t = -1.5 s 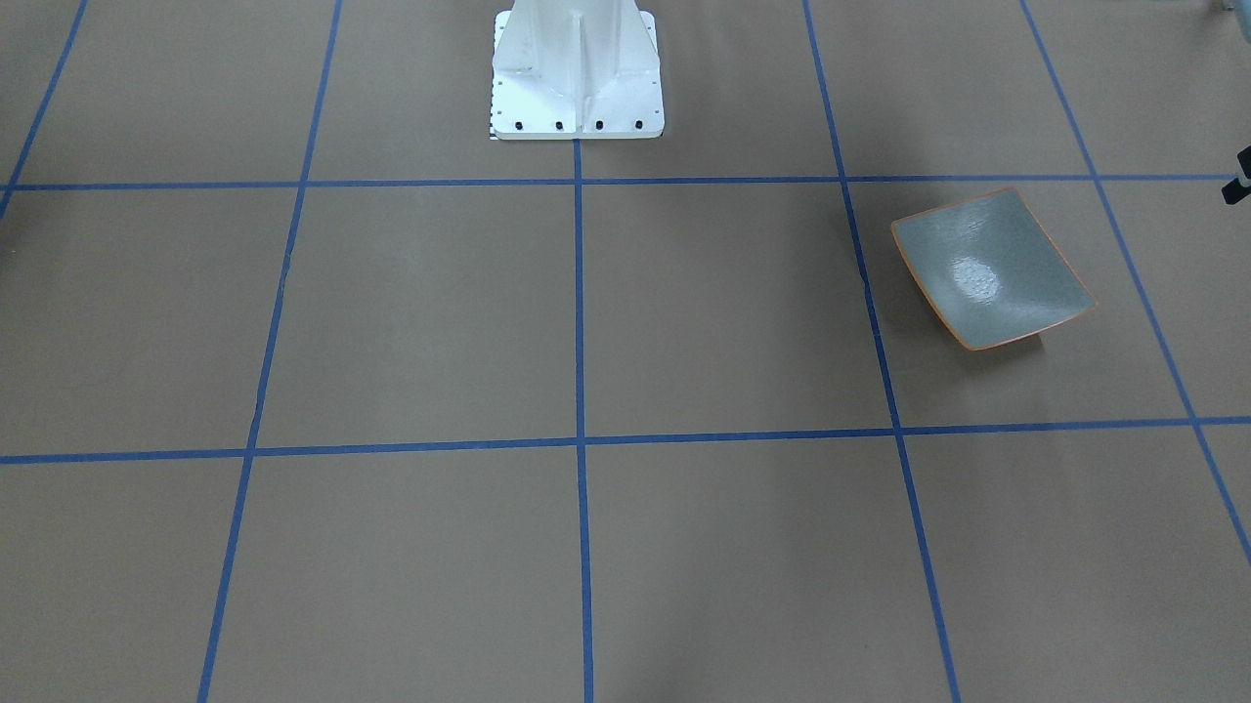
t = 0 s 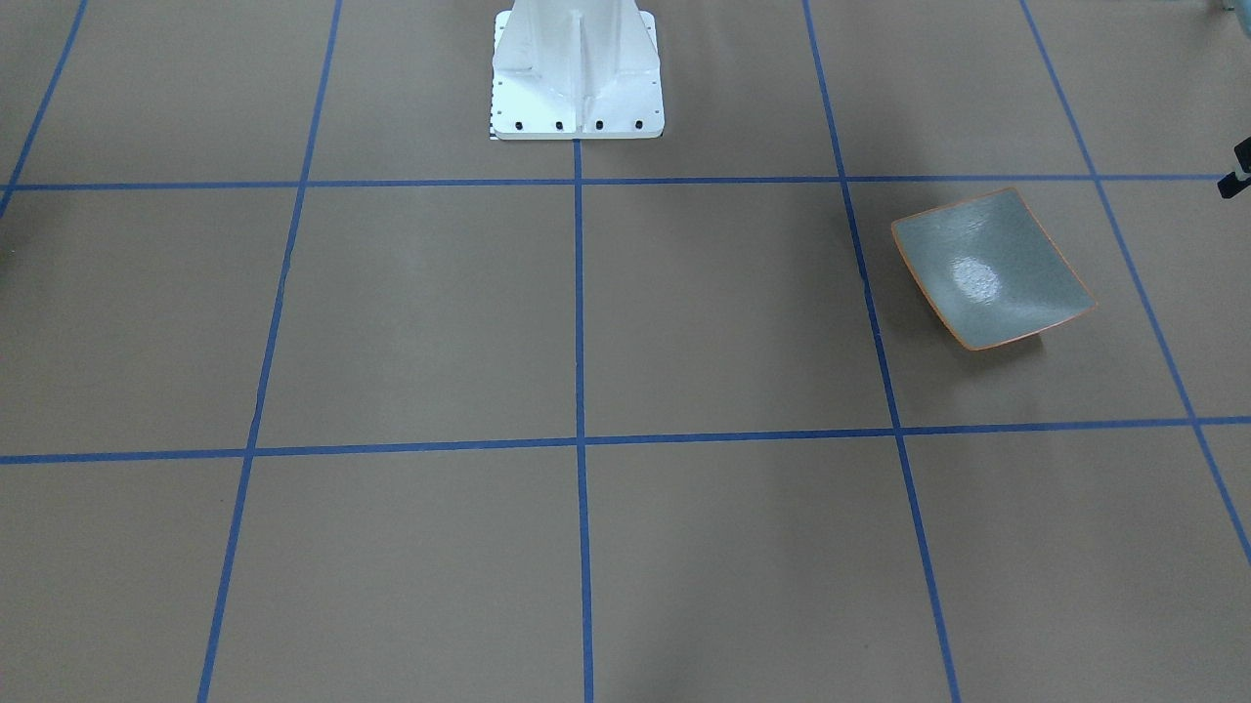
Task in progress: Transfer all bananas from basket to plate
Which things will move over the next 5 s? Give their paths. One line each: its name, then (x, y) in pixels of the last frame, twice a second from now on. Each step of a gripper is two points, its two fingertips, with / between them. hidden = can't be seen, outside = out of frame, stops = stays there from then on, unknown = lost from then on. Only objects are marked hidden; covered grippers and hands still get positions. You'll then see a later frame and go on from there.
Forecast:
yellow banana: hidden hidden hidden hidden hidden hidden (151, 318) (281, 329) (365, 313) (428, 286) (482, 260)
robot's left gripper: outside/(1224, 193) outside/(1224, 191) outside/(1210, 192) outside/(1195, 209) (1204, 240)/(1140, 220) (1171, 254)/(1107, 232) (1155, 277)/(1087, 258) (1076, 289)/(1006, 274) (925, 276)/(859, 250) (731, 219)/(665, 177) (616, 192)/(554, 138)
robot's right gripper: outside outside outside outside outside (78, 293)/(51, 304) (211, 312)/(178, 320) (352, 314)/(320, 319) (455, 280)/(424, 285) (484, 261)/(454, 268) (499, 241)/(470, 249)

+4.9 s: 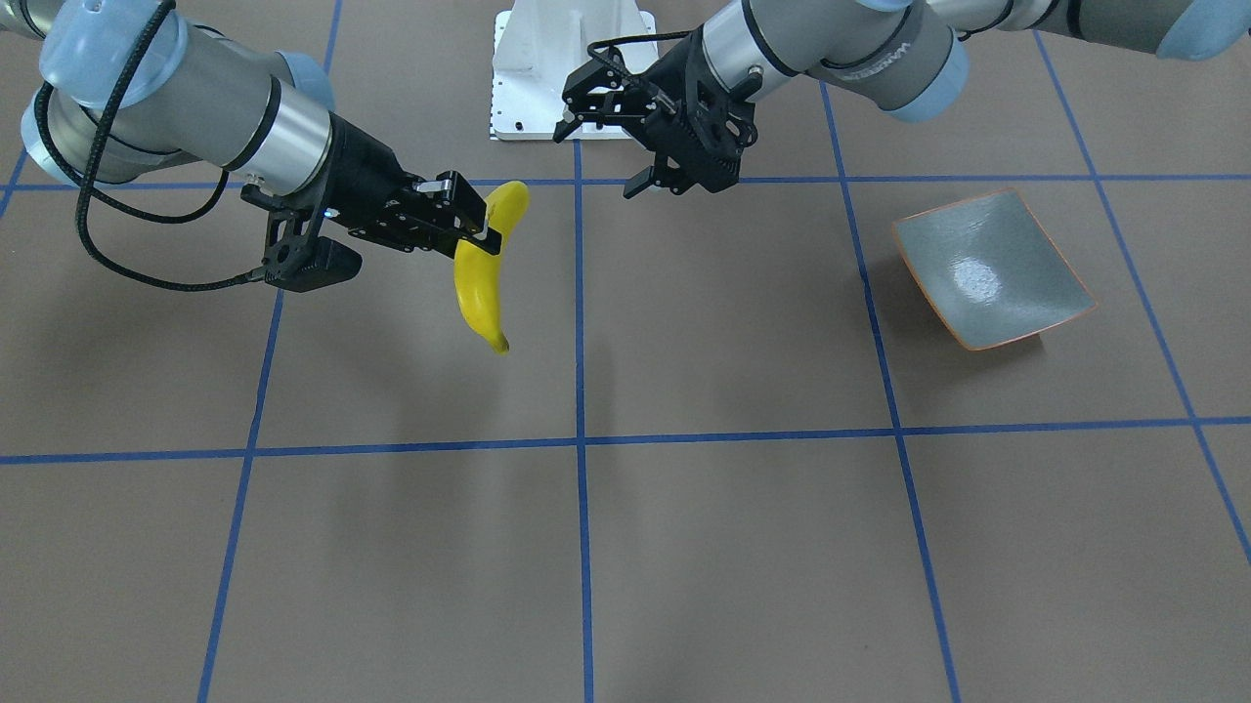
yellow banana: (481, 264) (489, 241) (498, 219) (503, 205) (505, 201) (508, 201) (639, 223) (779, 247) (888, 264) (951, 270) (1014, 276)
robot's left gripper: (624, 190)/(561, 137) (585, 192)/(526, 132) (540, 178)/(480, 115) (535, 186)/(477, 124) (524, 181)/(478, 133) (509, 169)/(484, 145) (543, 170)/(519, 147) (726, 215)/(703, 200) (898, 247)/(874, 238) (973, 252)/(948, 248) (992, 254)/(967, 254)
robot's right gripper: (496, 246)/(468, 253) (508, 212)/(480, 222) (514, 198)/(486, 209) (514, 185)/(486, 197) (518, 179)/(490, 192) (523, 176)/(485, 193) (510, 174)/(451, 202) (444, 229)/(389, 251) (392, 284)/(339, 302) (372, 297)/(319, 313) (362, 303)/(310, 316)

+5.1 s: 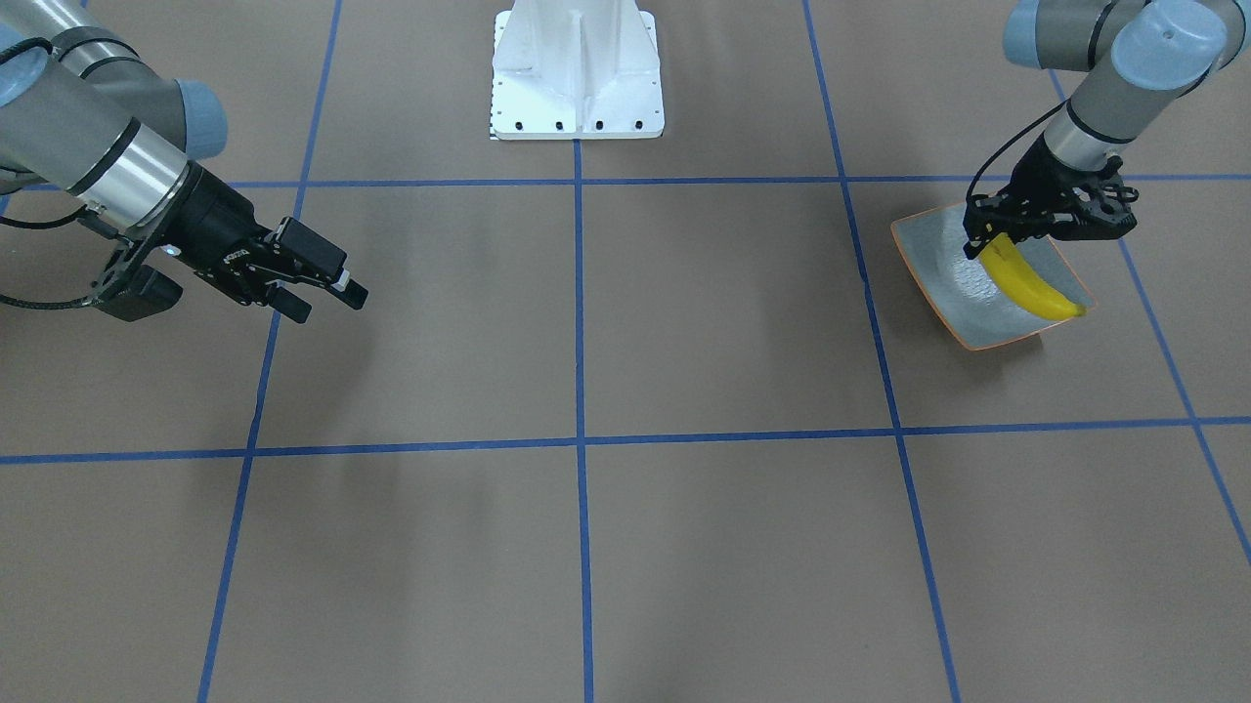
yellow banana: (1022, 277) (1025, 281) (1019, 282) (1006, 280) (993, 278) stops
robot's left gripper: (993, 255)/(969, 255) (1000, 259)/(975, 260) (1006, 258)/(974, 260) (1012, 254)/(969, 255) (1033, 243)/(989, 242) (1099, 233)/(1050, 227) (1106, 233)/(1056, 228) stops
robot's right gripper: (361, 303)/(309, 316) (361, 304)/(309, 317) (359, 296)/(308, 310) (347, 291)/(295, 305) (255, 307)/(203, 318) (81, 320)/(24, 329) outside outside outside outside outside

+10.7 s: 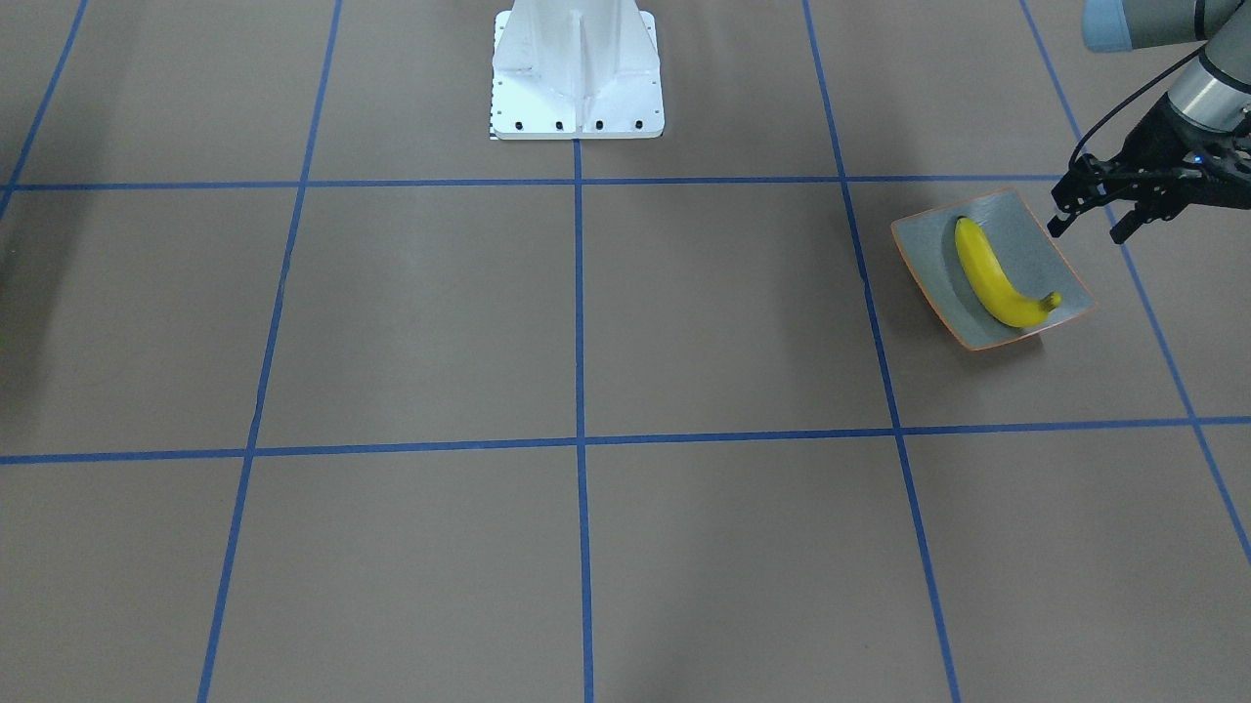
yellow banana: hidden hidden hidden hidden hidden hidden hidden (428, 281) (485, 248) (542, 215) (590, 187)
robot's left gripper: (1113, 240)/(1054, 234) (1112, 240)/(1053, 233) (1111, 239)/(1052, 232) (1109, 238)/(1050, 231) (1091, 249)/(1033, 241) (1022, 260)/(970, 253) (925, 260)/(874, 252) (791, 227)/(738, 209) (716, 194)/(661, 167) (663, 172)/(606, 139) (634, 159)/(577, 124)
robot's right gripper: outside outside outside outside outside (114, 320)/(81, 333) (309, 319)/(279, 328) (448, 310)/(420, 322) (525, 269)/(499, 286) (570, 238)/(545, 258) (606, 213)/(582, 235)

